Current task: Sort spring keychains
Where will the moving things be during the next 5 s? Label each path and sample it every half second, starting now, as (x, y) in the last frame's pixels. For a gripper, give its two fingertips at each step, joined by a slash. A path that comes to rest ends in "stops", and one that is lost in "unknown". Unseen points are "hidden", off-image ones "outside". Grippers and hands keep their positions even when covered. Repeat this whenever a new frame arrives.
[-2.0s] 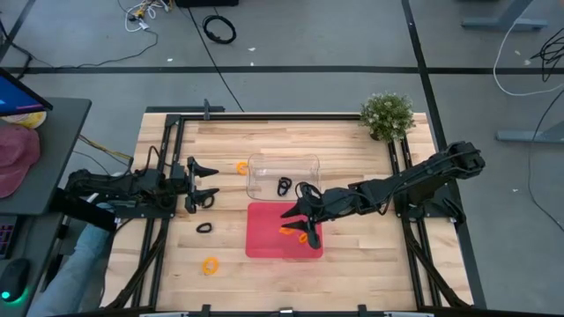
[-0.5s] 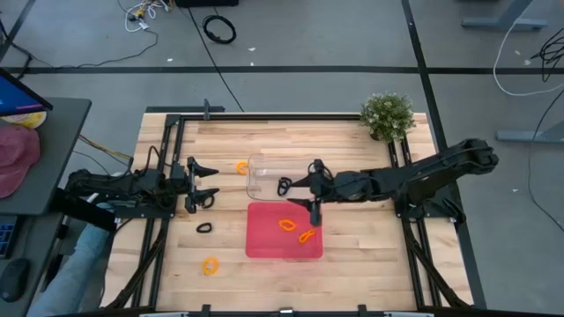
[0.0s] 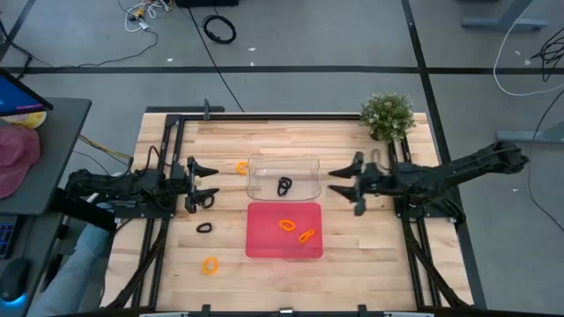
robot's left gripper: (219, 172)/(220, 189) (219, 172)/(220, 189) (219, 172)/(220, 189) (219, 172)/(220, 189) (219, 172)/(220, 189) (219, 172)/(220, 189) (219, 170)/(219, 184) (217, 166)/(217, 179) (215, 171)/(207, 183) (166, 195)/(140, 211) (217, 246)/(211, 272)
robot's right gripper: (329, 185)/(329, 173) (356, 179)/(355, 167) (367, 176)/(366, 164) (371, 181)/(369, 169) (355, 190)/(355, 177) stops

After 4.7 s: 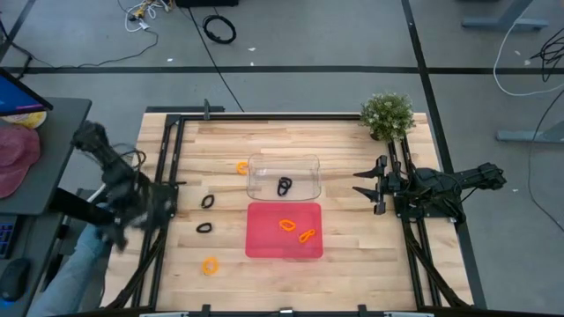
robot's left gripper: (148, 241)/(119, 257) (218, 251)/(216, 276) (201, 261)/(205, 283) (200, 262)/(207, 283) (199, 264)/(207, 285) (202, 273)/(209, 294) (206, 269)/(211, 290) (207, 268)/(211, 289) (205, 264)/(211, 285) (208, 263)/(213, 283) (211, 262)/(216, 283)

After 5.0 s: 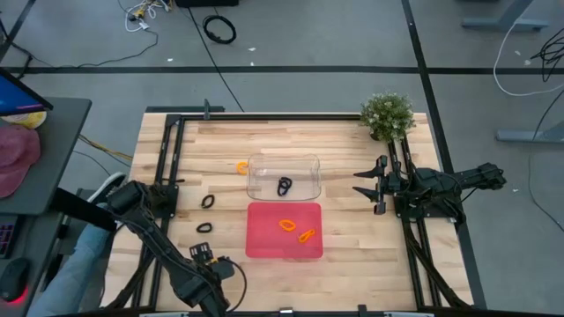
robot's left gripper: (211, 262)/(216, 283) (213, 260)/(217, 279) (215, 256)/(220, 274) (217, 254)/(222, 272) (217, 254)/(223, 271) (216, 255)/(222, 273) (213, 258)/(219, 276) (212, 259)/(218, 277) (212, 259)/(218, 277) (212, 260)/(218, 277) (213, 276)/(213, 278)

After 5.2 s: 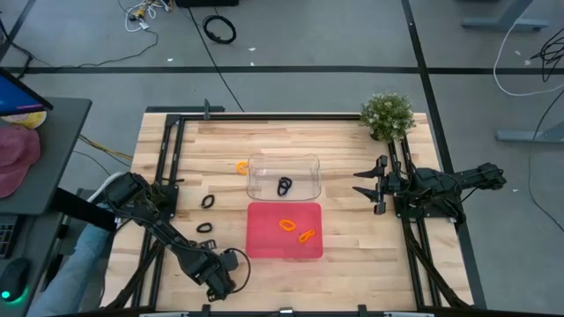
orange spring keychain: hidden hidden hidden hidden hidden (247, 286) (255, 277) (268, 262) (277, 246) (281, 233) (283, 223)
robot's left gripper: (213, 276)/(213, 277) (213, 276)/(213, 277) (214, 275)/(215, 277) (219, 273)/(219, 275) (236, 273)/(236, 274) (249, 278)/(249, 279) (263, 281)/(262, 282) (274, 260)/(274, 261) (282, 239)/(282, 239) (287, 229)/(287, 230) (289, 218)/(289, 218)

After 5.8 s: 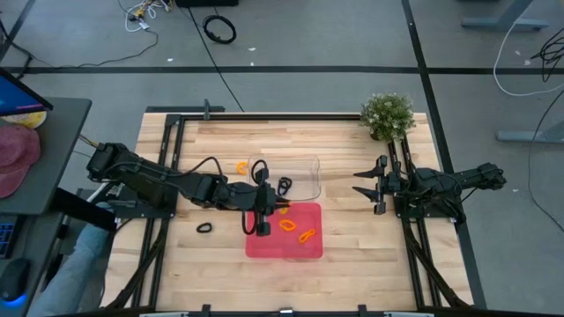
orange spring keychain: (285, 207) (282, 210) (279, 214) (276, 217) stops
robot's left gripper: (290, 202)/(290, 203) (288, 193)/(289, 198) (286, 189)/(288, 202) (284, 189)/(287, 204) (270, 191)/(273, 206) (245, 197)/(250, 208) (227, 190)/(234, 200) (228, 184)/(236, 193) (228, 178)/(237, 188) (230, 172)/(238, 181) (224, 181)/(231, 191)

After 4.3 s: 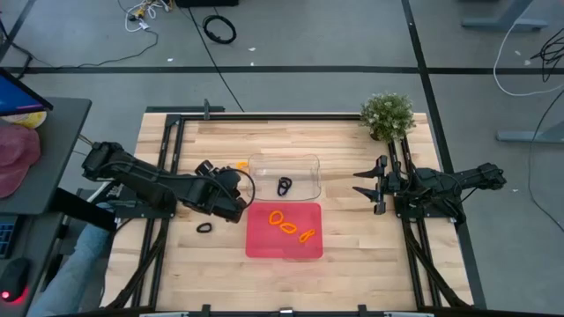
black spring keychain: (204, 228) (204, 228) (204, 228) (204, 228) (204, 228) hidden hidden hidden hidden (246, 240) (258, 232)
robot's left gripper: (229, 174)/(237, 183) (228, 176)/(236, 185) (218, 189)/(226, 198) (221, 188)/(229, 197) (217, 203)/(225, 213) (212, 219)/(218, 230) (208, 227)/(215, 237) (203, 227)/(210, 237) (209, 233)/(211, 236) (243, 246)/(243, 246) (259, 234)/(259, 235)

